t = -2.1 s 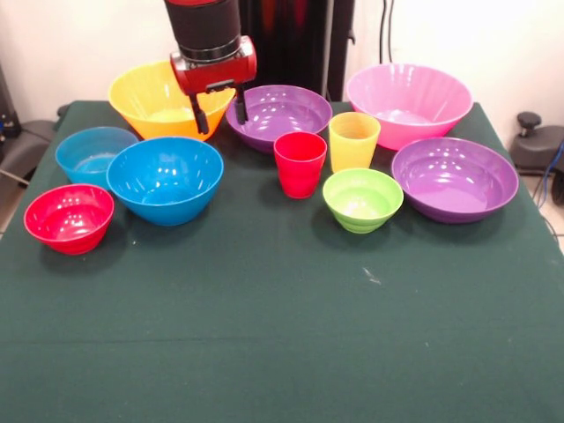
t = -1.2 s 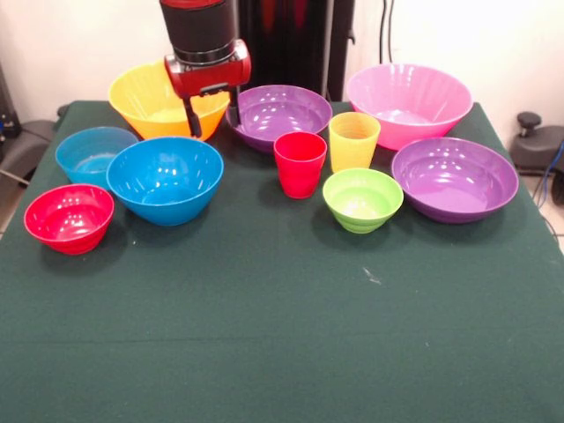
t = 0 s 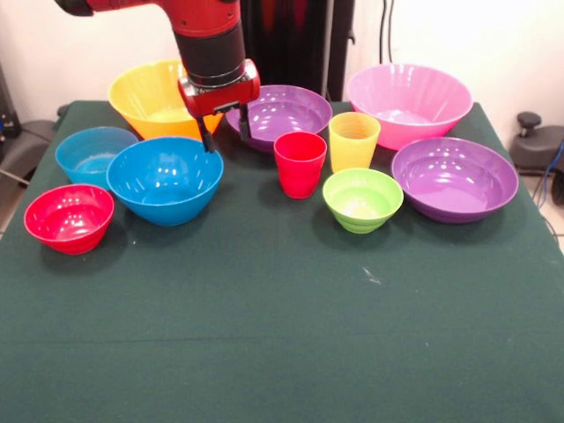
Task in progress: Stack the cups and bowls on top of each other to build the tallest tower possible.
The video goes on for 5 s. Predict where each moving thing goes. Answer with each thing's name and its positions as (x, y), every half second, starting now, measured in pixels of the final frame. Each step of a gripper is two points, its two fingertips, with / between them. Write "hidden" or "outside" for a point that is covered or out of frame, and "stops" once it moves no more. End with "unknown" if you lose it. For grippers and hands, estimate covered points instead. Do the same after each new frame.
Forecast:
gripper: (246, 141)/(220, 149) (250, 142)/(224, 151) (245, 149)/(219, 157) (241, 152)/(215, 161) (241, 153)/(215, 161) (241, 159)/(215, 168) (239, 162)/(213, 170) (238, 162)/(213, 170) (243, 163)/(218, 172) (239, 162)/(213, 171) (244, 164)/(218, 173)

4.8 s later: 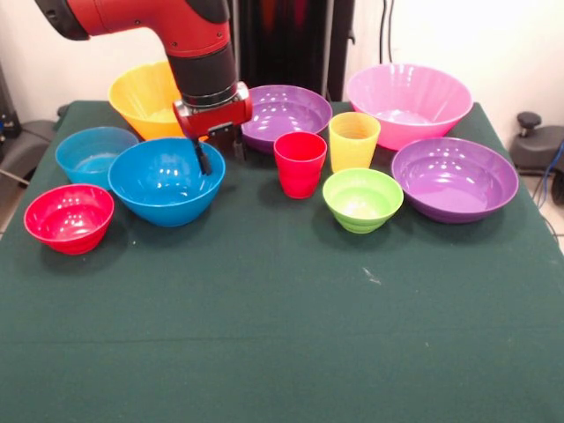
large blue bowl: (167, 182) (167, 182) (167, 182) (176, 186) (197, 191) (202, 196) (207, 199) (215, 202) stops
gripper: (243, 163)/(217, 171) (242, 170)/(216, 178) (238, 179)/(210, 186) (243, 193)/(213, 201) (224, 213)/(192, 218) (198, 220)/(166, 222) (196, 218)/(164, 219) (208, 206)/(176, 206) (223, 201)/(191, 201) (208, 211)/(175, 211) (194, 214)/(160, 213)

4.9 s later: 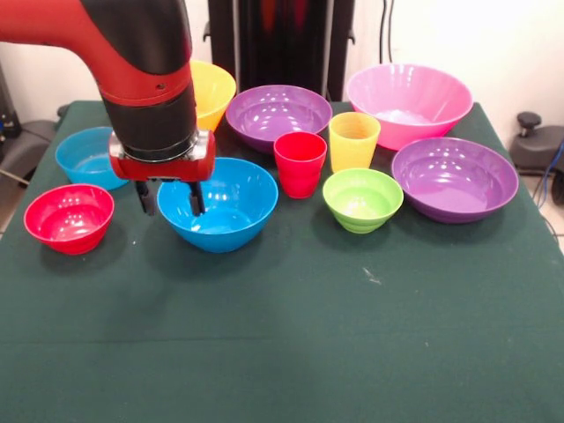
gripper: (196, 215)/(161, 214) (187, 213)/(152, 212) (169, 217)/(134, 215) (156, 222)/(121, 219) (136, 224)/(103, 221) (139, 228)/(107, 224) (134, 232)/(103, 228) (129, 232)/(96, 229) (117, 227)/(93, 224) (105, 223)/(105, 223) (108, 223)/(108, 223)

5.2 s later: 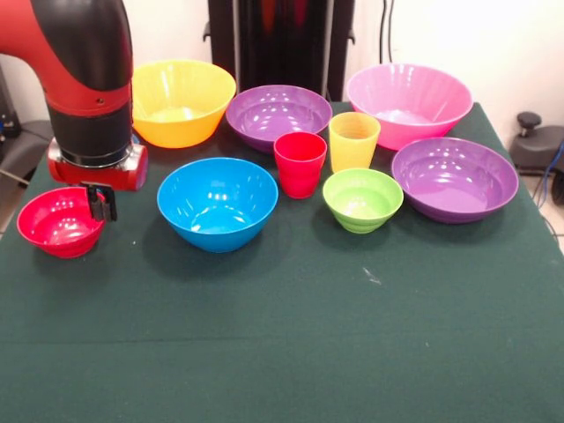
gripper: (110, 220)/(110, 220) (134, 216)/(134, 216) (182, 223)/(182, 223) (204, 228)/(195, 228) (224, 229)/(190, 228) (217, 186)/(181, 185) (183, 113)/(145, 109) (119, 121)/(87, 115) (129, 128)/(101, 122) (148, 135)/(121, 130) (162, 152)/(136, 148)

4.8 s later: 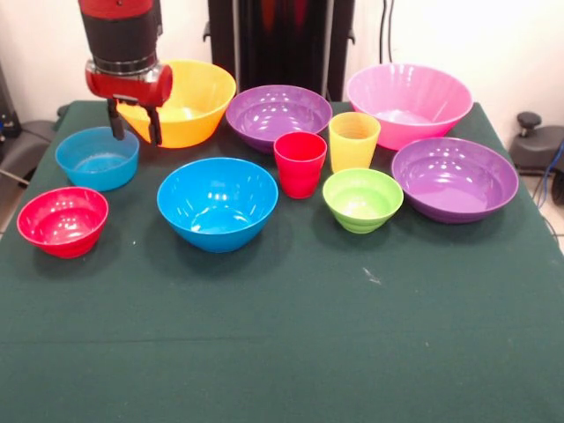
translucent blue bowl: (98, 159) (98, 159) (97, 159) (97, 160) (95, 160) (92, 159) (91, 159) (96, 156) (94, 137) (92, 117) (137, 131)
gripper: (156, 146)/(130, 141) (165, 158)/(140, 154) (163, 165)/(137, 161) (157, 163)/(131, 159) (146, 160)/(131, 158) (133, 164)/(133, 164) (133, 165)/(133, 165) (136, 160)/(136, 160) (151, 133)/(151, 133) (136, 111)/(136, 111) (194, 126)/(194, 126)

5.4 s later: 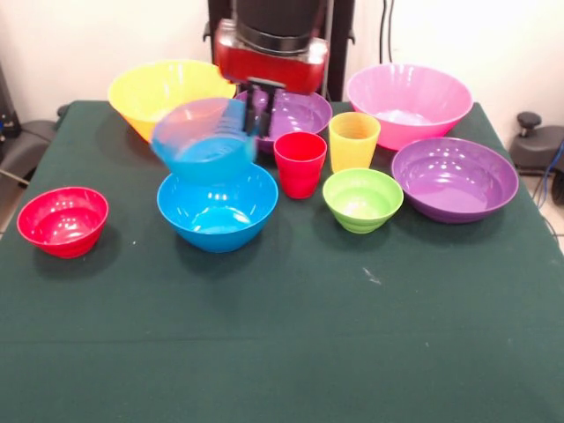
translucent blue bowl: (204, 141) (241, 168) (256, 217) (267, 254) (278, 259) (286, 261) (289, 262) (291, 259) (289, 255) (292, 257) (294, 258)
gripper: (262, 137)/(262, 137) (293, 163)/(293, 163) (312, 220)/(312, 220) (319, 252)/(319, 252) (332, 259)/(332, 259) (336, 262)/(336, 262) (338, 263)/(338, 263) (338, 255)/(338, 255) (335, 246)/(335, 246) (354, 244)/(322, 238) (370, 237)/(336, 230)

